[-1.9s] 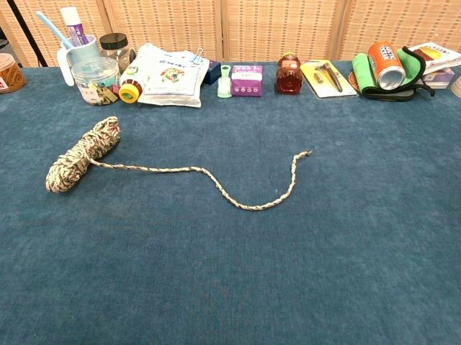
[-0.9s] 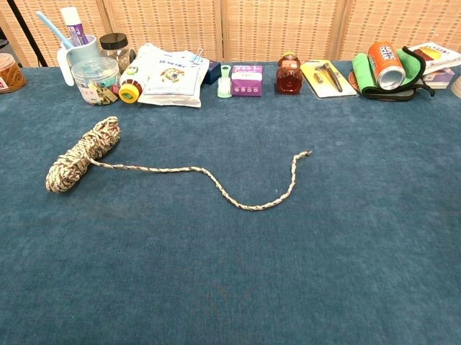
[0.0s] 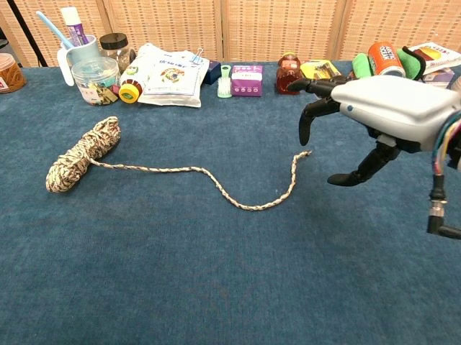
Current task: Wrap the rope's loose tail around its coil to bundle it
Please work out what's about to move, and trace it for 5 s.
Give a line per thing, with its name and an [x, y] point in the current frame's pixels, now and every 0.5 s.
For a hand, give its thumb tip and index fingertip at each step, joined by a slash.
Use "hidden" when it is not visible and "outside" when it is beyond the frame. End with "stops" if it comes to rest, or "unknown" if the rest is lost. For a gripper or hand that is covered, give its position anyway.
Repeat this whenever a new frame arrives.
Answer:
left robot hand: outside outside outside outside outside outside outside outside outside [21, 172]/[33, 97] [61, 179]/[66, 111]
right robot hand: [329, 180]/[303, 143] [304, 194]/[284, 168] [282, 206]/[268, 188] [269, 208]/[259, 196] [269, 207]/[262, 202] [266, 208]/[262, 204] [263, 211]/[260, 207] [260, 209]/[257, 205] [267, 191]/[264, 187] [278, 179]/[274, 175] [285, 172]/[282, 168]

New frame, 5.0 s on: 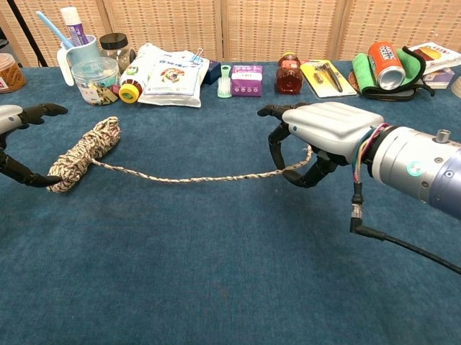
beige braided rope coil with tail: [95, 154] [96, 152] [97, 152] [99, 151] [104, 150] [105, 148] [109, 135] [141, 130] [159, 137] [168, 145] [179, 151]
left robot hand: [61, 179]/[66, 111] [69, 174]/[69, 112] [71, 180]/[72, 121] [66, 180]/[66, 122] [67, 165]/[76, 146] [68, 159]/[76, 141] [72, 143]/[84, 125] [103, 131]/[119, 113] [120, 141]/[140, 125] [129, 154]/[151, 137] [138, 160]/[163, 143]
right robot hand: [285, 172]/[282, 168] [288, 166]/[285, 161] [290, 161]/[287, 157] [292, 159]/[290, 155] [295, 158]/[292, 153] [296, 158]/[293, 153] [298, 147]/[295, 142] [297, 111]/[294, 106] [271, 32]/[267, 30] [273, 0]/[268, 0] [298, 7]/[295, 4]

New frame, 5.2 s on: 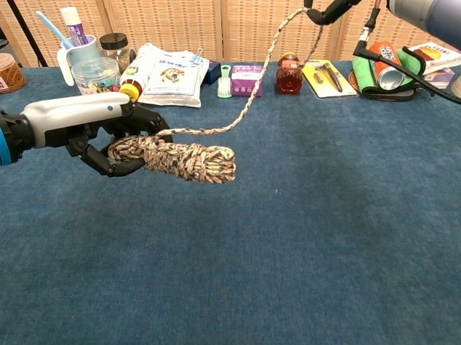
beige braided rope coil with tail: [187, 152] [227, 109] [233, 66] [243, 52] [250, 64] [249, 99] [248, 119] [242, 123] [231, 123] [224, 107] [233, 79]
left robot hand: [143, 161]/[170, 144] [187, 121]/[208, 96] [194, 78]/[208, 52] [208, 64]/[219, 40] [216, 75]/[227, 53] [220, 106]/[234, 84] [221, 128]/[237, 104] [216, 136]/[232, 113] [200, 134]/[218, 111] [187, 115]/[207, 90] [192, 82]/[211, 56]
right robot hand: [309, 11]/[308, 6] [311, 79]/[310, 73] [310, 114]/[308, 109] [308, 125]/[305, 119] [297, 120]/[293, 113] [265, 104]/[261, 96] [230, 77]/[226, 69] [210, 48]/[206, 42] [218, 52]/[214, 47] [236, 73]/[233, 67] [248, 109]/[244, 103]

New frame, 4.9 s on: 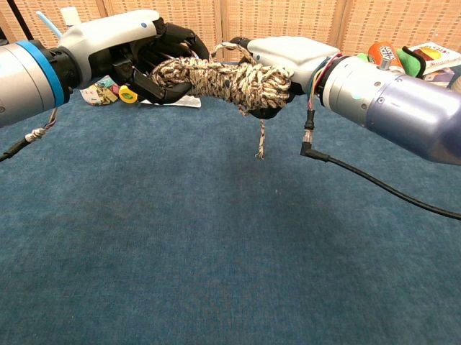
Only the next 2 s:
beige braided rope coil with tail: [232, 80] [238, 75] [243, 75] [243, 72] [202, 45]
left robot hand: [189, 86]/[208, 60] [201, 67]/[220, 42] [207, 65]/[228, 42] [202, 63]/[223, 38] [159, 42]/[174, 10]
right robot hand: [247, 107]/[243, 101] [251, 115]/[248, 109] [259, 125]/[255, 119] [278, 150]/[252, 83] [339, 128]/[305, 47]

